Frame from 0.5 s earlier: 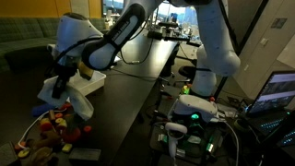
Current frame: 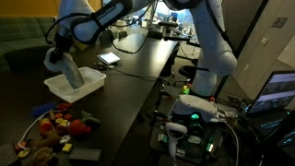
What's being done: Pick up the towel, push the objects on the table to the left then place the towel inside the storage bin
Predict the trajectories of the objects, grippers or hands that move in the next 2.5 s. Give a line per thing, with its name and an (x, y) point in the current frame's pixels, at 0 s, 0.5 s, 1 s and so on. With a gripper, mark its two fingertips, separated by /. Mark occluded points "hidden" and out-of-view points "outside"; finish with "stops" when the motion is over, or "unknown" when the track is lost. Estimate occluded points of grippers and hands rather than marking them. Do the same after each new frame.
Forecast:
off-white towel: (64, 67) (69, 66) (71, 74) (73, 81) (74, 85) (74, 85)
gripper: (58, 61)/(57, 62) (63, 60)/(62, 61) (71, 60)/(67, 63) (83, 51)/(76, 57) (93, 50)/(88, 55) (108, 55)/(104, 59)

